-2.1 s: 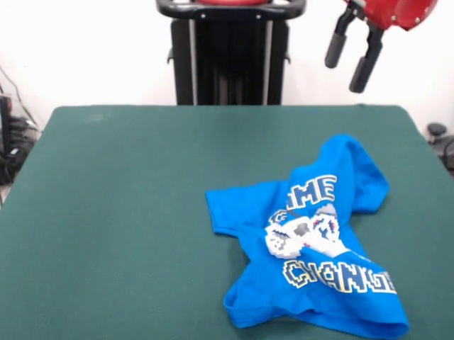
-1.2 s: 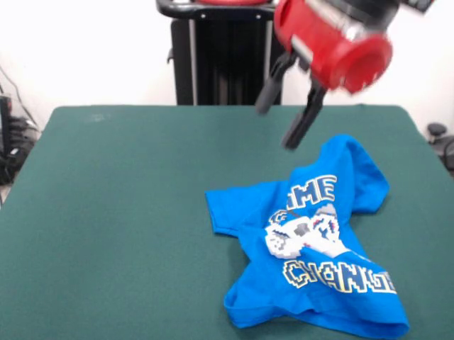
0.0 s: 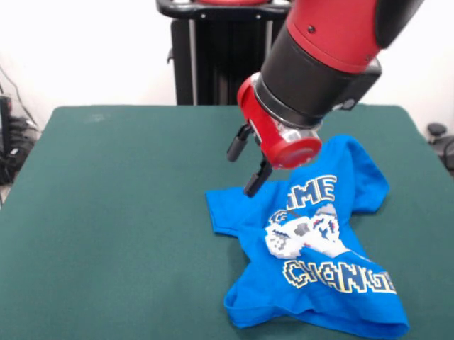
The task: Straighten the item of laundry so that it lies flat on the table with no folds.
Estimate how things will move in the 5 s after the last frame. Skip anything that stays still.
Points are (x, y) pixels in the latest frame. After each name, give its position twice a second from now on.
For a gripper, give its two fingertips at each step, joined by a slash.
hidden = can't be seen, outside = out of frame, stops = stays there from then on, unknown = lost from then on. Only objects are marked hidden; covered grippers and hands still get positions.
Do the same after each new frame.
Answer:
blue printed T-shirt: (312, 242) (312, 242) (312, 242) (312, 242) (312, 242) (312, 242) (312, 242) (312, 242) (311, 242) (308, 240) (301, 238)
gripper: (244, 193)/(231, 166) (234, 180)/(224, 155) (234, 204)/(223, 180) (257, 218)/(244, 195) (259, 211)/(247, 189) (246, 204)/(236, 183) (231, 213)/(220, 193) (230, 223)/(220, 203) (229, 216)/(229, 216) (227, 215)/(227, 215) (197, 193)/(197, 193)

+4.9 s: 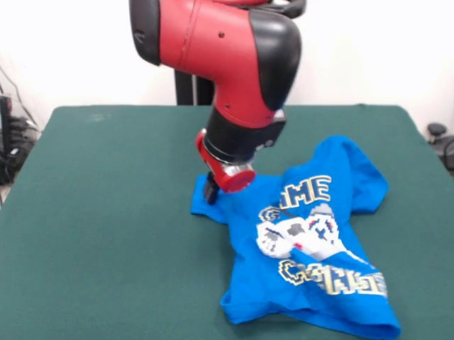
blue printed T-shirt: (302, 238) (299, 237) (299, 237) (299, 237) (299, 237) (299, 237) (299, 236) (297, 235) (292, 233) stops
gripper: (208, 201)/(208, 201) (180, 182)/(180, 182) (176, 180)/(176, 180) (199, 178)/(199, 178) (225, 183)/(225, 183) (230, 186)/(230, 186) (230, 184)/(230, 184) (223, 176)/(223, 176) (168, 156)/(168, 156) (154, 151)/(154, 151) (171, 150)/(171, 150)

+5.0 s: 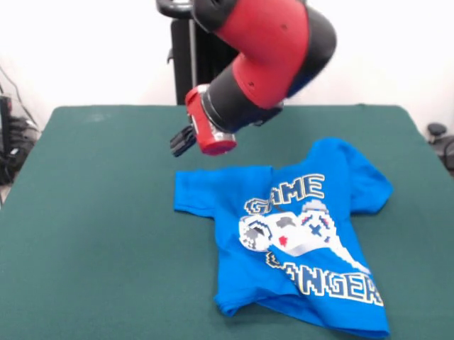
gripper: (171, 150)/(171, 150) (173, 167)/(173, 167) (201, 198)/(201, 198) (203, 199)/(203, 199) (203, 198)/(203, 198) (200, 197)/(200, 197) (170, 187)/(170, 187) (149, 184)/(149, 184) (160, 175)/(160, 175) (170, 168)/(170, 168) (200, 197)/(200, 197)

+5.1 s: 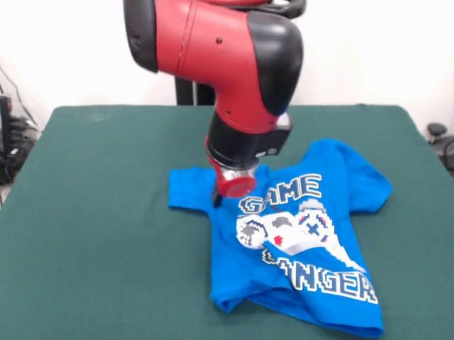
blue printed T-shirt: (289, 232) (296, 233) (298, 234) (296, 234) (288, 232) (269, 227) (263, 226) (250, 223) (221, 217) (184, 211) (167, 208)
gripper: (211, 201)/(211, 201) (245, 200)/(245, 200) (248, 201)/(248, 201) (243, 202)/(243, 202) (212, 202)/(212, 202) (187, 195)/(187, 195) (180, 195)/(180, 195) (172, 194)/(172, 194) (137, 192)/(137, 192) (100, 189)/(100, 189) (83, 175)/(83, 175)

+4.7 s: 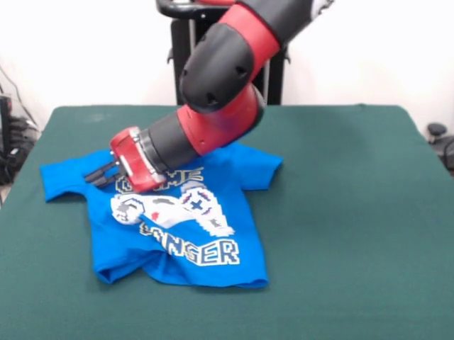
gripper: (86, 183)/(86, 183) (86, 171)/(86, 171) (99, 171)/(99, 171) (110, 203)/(110, 203) (127, 237)/(127, 237) (124, 239)/(124, 239) (127, 242)/(127, 242) (136, 235)/(136, 235) (148, 236)/(148, 236) (143, 243)/(143, 243) (141, 245)/(141, 245)

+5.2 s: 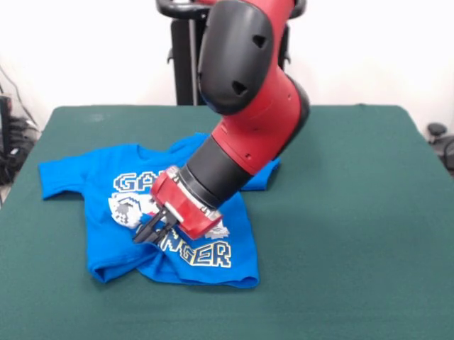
blue printed T-shirt: (163, 208) (159, 213) (153, 221) (152, 225) (151, 227) stops
gripper: (139, 247)/(139, 247) (125, 256)/(125, 256) (113, 269)/(113, 269) (110, 272)/(110, 272) (107, 281)/(107, 281) (120, 294)/(120, 294) (124, 293)/(124, 293) (103, 253)/(103, 253) (102, 241)/(102, 241) (99, 251)/(99, 251) (103, 268)/(103, 268)

